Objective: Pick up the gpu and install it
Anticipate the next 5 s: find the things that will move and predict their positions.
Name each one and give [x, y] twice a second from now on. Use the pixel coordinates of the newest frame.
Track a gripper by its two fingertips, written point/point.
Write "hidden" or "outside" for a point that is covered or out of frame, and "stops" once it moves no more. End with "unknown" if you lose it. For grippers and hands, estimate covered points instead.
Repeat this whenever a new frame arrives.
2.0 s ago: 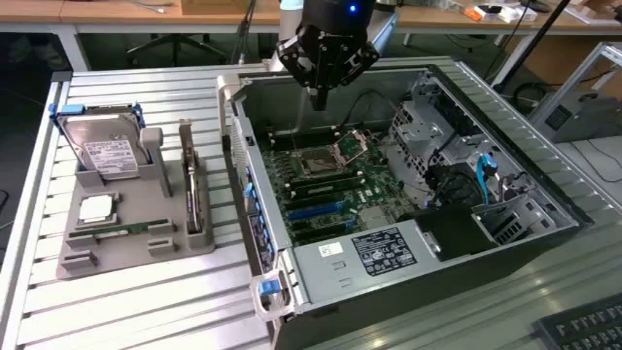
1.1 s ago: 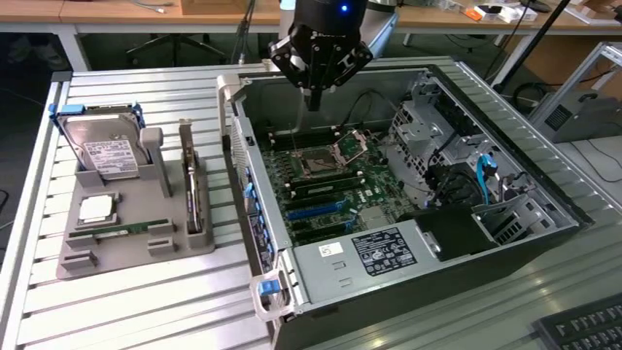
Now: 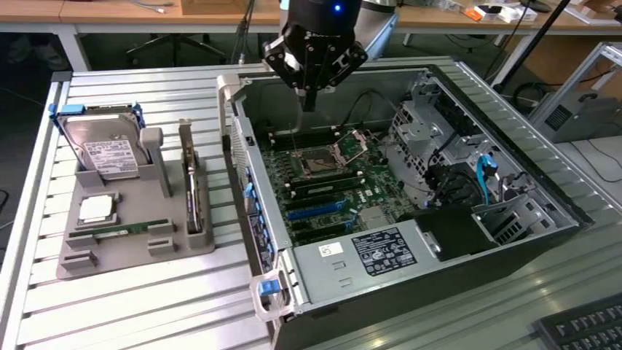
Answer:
gripper: [307, 104]/[306, 104] [306, 104]/[306, 104] [304, 105]/[303, 105] [302, 105]/[302, 105] [301, 105]/[300, 105] [300, 105]/[299, 105] [299, 105]/[298, 105] [296, 105]/[296, 105] [295, 106]/[294, 106] stops

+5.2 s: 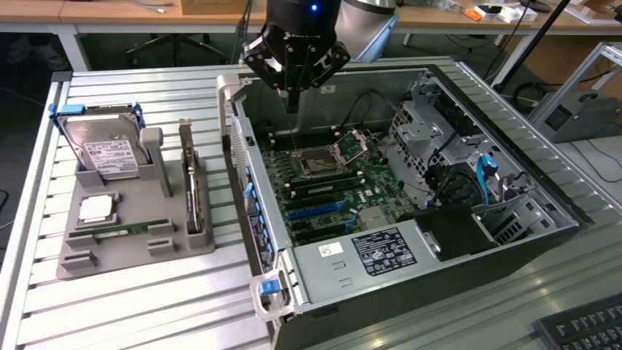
gripper: [290, 106]/[290, 106] [289, 106]/[288, 106] [287, 106]/[287, 106] [285, 107]/[284, 107] [283, 107]/[282, 107] [280, 107]/[280, 107] [278, 107]/[277, 107] [275, 108]/[275, 108] [271, 108]/[271, 108] stops

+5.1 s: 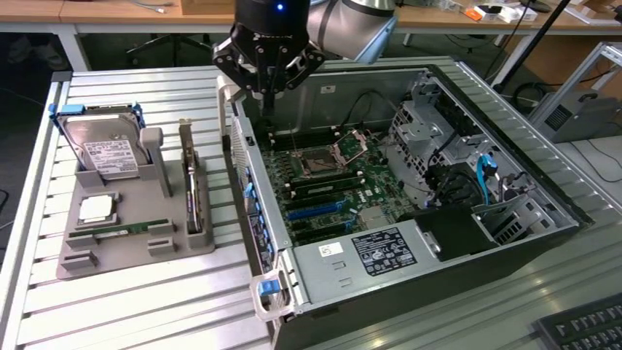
gripper: [267, 108]/[266, 108] [265, 109]/[264, 109] [263, 109]/[262, 109] [260, 109]/[260, 109] [258, 109]/[258, 109] [256, 109]/[255, 110] [254, 110]/[253, 110] [252, 110]/[251, 110] [249, 110]/[249, 110] stops

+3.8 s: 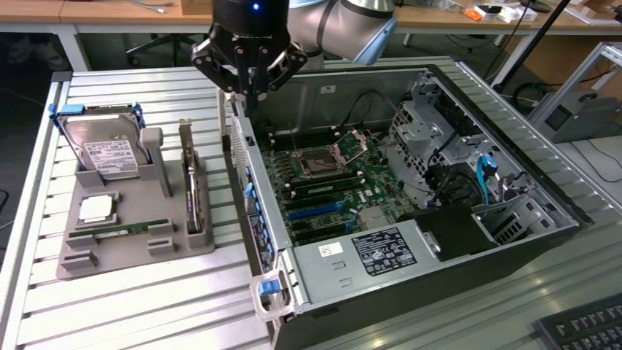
gripper: [250, 110]/[250, 110] [249, 110]/[248, 110] [246, 110]/[246, 111] [244, 111]/[244, 111] [242, 111]/[242, 111] [240, 111]/[240, 111] [238, 111]/[238, 111] [236, 111]/[236, 111] [234, 112]/[233, 112] stops

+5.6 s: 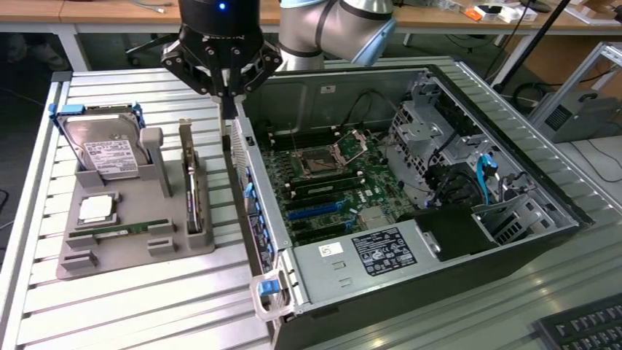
gripper: [228, 112]/[227, 112] [227, 112]/[226, 112] [225, 113]/[225, 113] [222, 113]/[222, 113] [219, 113]/[219, 113] [218, 113]/[218, 113] [217, 113]/[217, 113] [216, 113]/[216, 114] stops

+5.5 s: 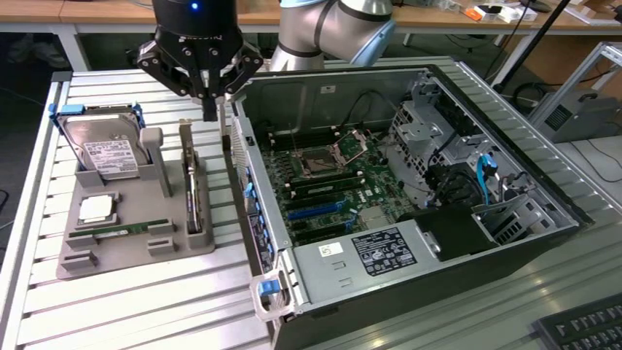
gripper: [210, 114]/[209, 114] [208, 114]/[207, 114] [206, 115]/[206, 115] [205, 115]/[205, 115] [204, 115]/[203, 115] [202, 115]/[202, 115] [200, 115]/[200, 115] [198, 115]/[197, 115] [196, 116]/[195, 116] [192, 116]/[191, 116] [190, 116]/[189, 116]

